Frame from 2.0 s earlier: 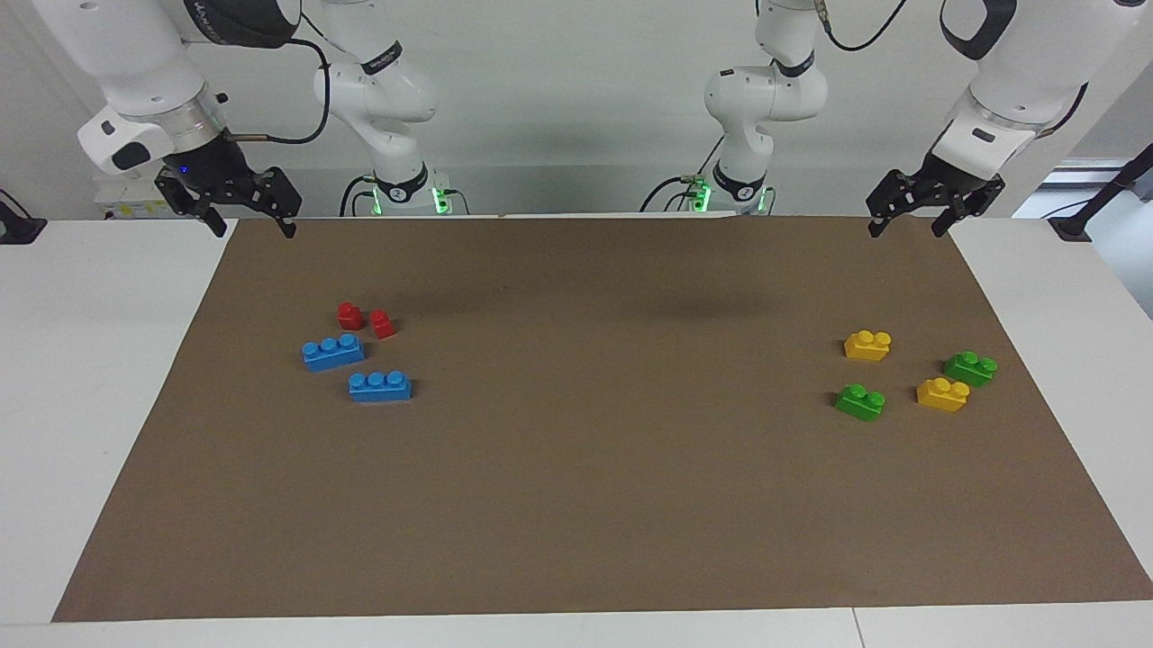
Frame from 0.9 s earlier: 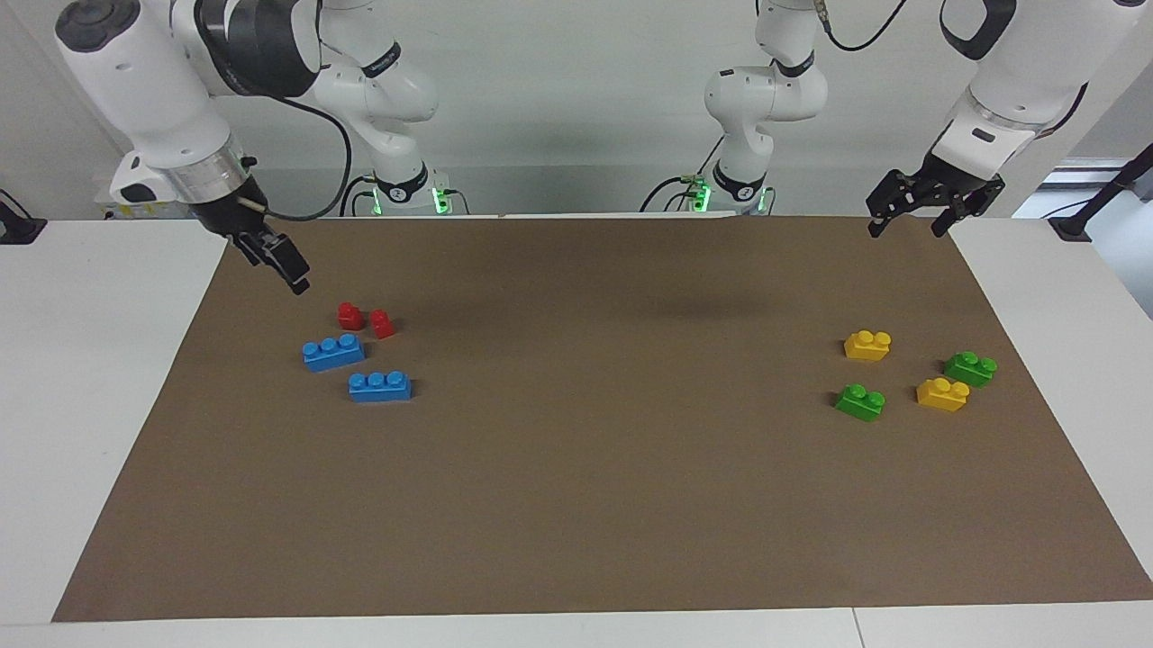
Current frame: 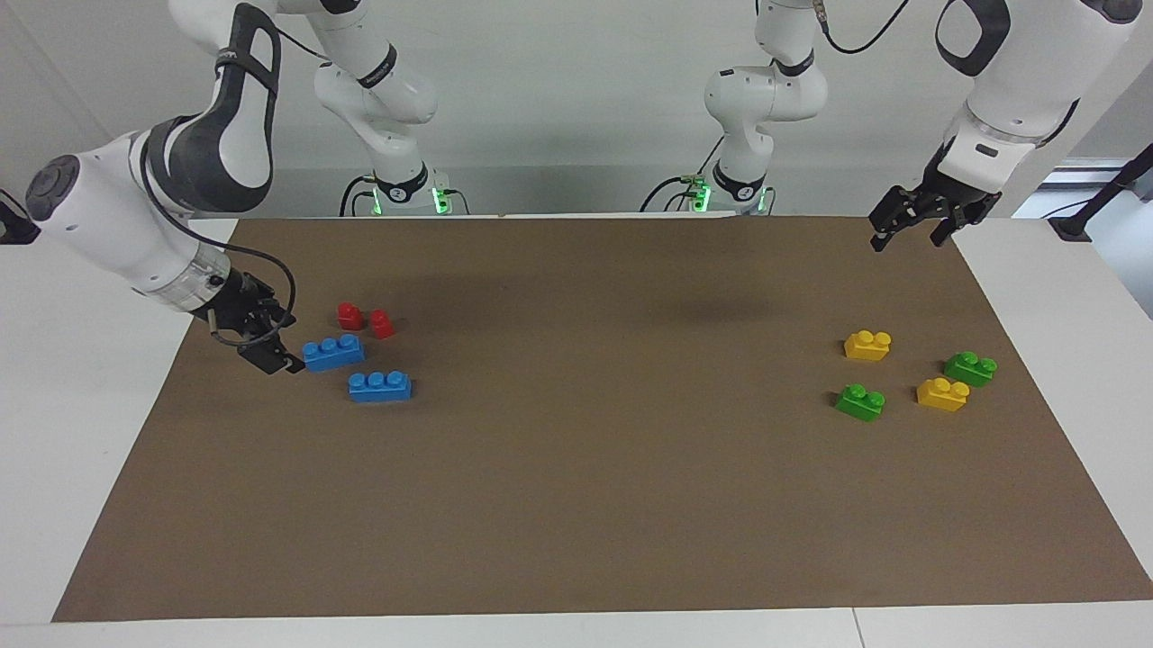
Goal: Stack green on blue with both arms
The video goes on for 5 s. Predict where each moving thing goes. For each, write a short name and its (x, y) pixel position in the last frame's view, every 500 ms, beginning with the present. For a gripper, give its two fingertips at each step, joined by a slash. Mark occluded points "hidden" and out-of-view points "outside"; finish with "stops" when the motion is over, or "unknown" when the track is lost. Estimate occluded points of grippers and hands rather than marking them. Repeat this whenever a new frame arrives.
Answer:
long blue brick: (380, 387) (380, 387) (380, 387) (380, 387) (380, 387) (380, 387) (385, 389) (456, 361) (582, 344) (636, 334) (629, 342)
green brick: (859, 401) (859, 401) (859, 401) (859, 401) (859, 401) (859, 401) (859, 401) (859, 401) (860, 401) (857, 397) (800, 355)
robot's left gripper: (877, 260)/(925, 247) (873, 296)/(906, 272) (865, 339)/(884, 305) (873, 372)/(883, 335) (891, 397)/(896, 359) (888, 420)/(891, 381) (874, 426)/(878, 386) (870, 424)/(874, 390) (869, 416)/(871, 402) (872, 412)/(872, 396) (812, 368)/(808, 351)
robot's right gripper: (306, 336)/(311, 379) (338, 345)/(331, 391) (346, 357)/(340, 404) (360, 361)/(354, 406) (362, 367)/(356, 410) (368, 377)/(364, 408) (363, 385)/(361, 401) (445, 357)/(445, 374) (583, 333)/(584, 350) (623, 327)/(626, 342) (618, 336)/(619, 351)

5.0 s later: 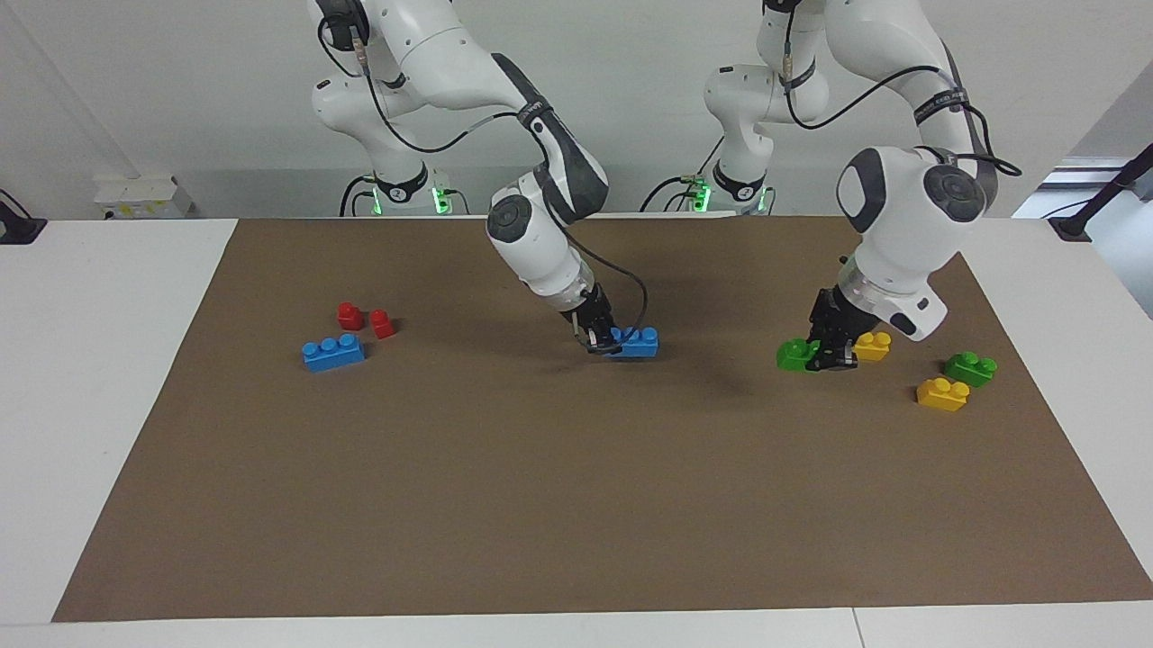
green brick: (800, 355) (710, 343) (649, 331) (635, 329) (631, 333) stops
robot's left gripper: (812, 368)/(808, 351) (724, 356)/(718, 340) (662, 342)/(657, 328) (641, 334)/(637, 321) (644, 343)/(640, 330) (640, 350)/(636, 337) (655, 364)/(646, 336) (713, 371)/(700, 333) (767, 371)/(764, 330) (815, 364)/(828, 324) (865, 339)/(898, 307)
robot's right gripper: (618, 336)/(619, 351) (609, 342)/(610, 356) (609, 345)/(611, 360) (607, 347)/(608, 361) (607, 347)/(608, 361) (607, 347)/(608, 361) (607, 346)/(608, 362) (578, 337)/(577, 380) (464, 328)/(474, 369) (354, 298)/(393, 321) (284, 251)/(342, 256)

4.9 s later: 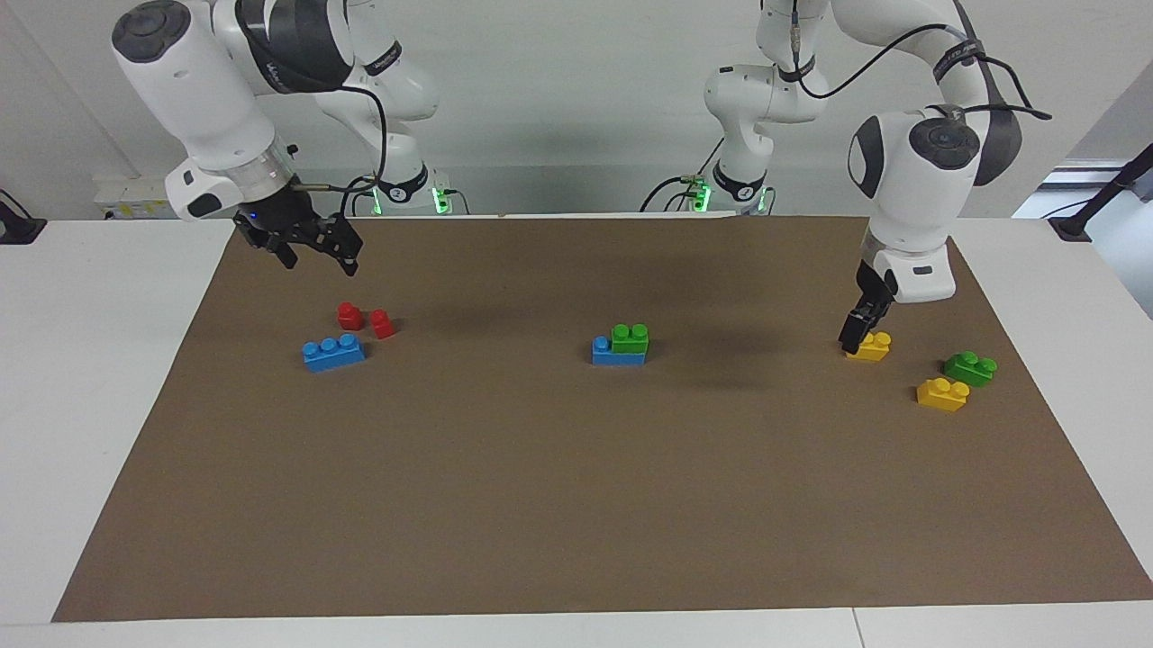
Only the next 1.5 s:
robot's left gripper: (854, 349)/(881, 314) (875, 307)/(922, 285) (868, 248)/(921, 238) (871, 231)/(926, 225)
robot's right gripper: (299, 267)/(354, 275) (264, 212)/(325, 216) (249, 213)/(311, 220) (243, 220)/(305, 227)

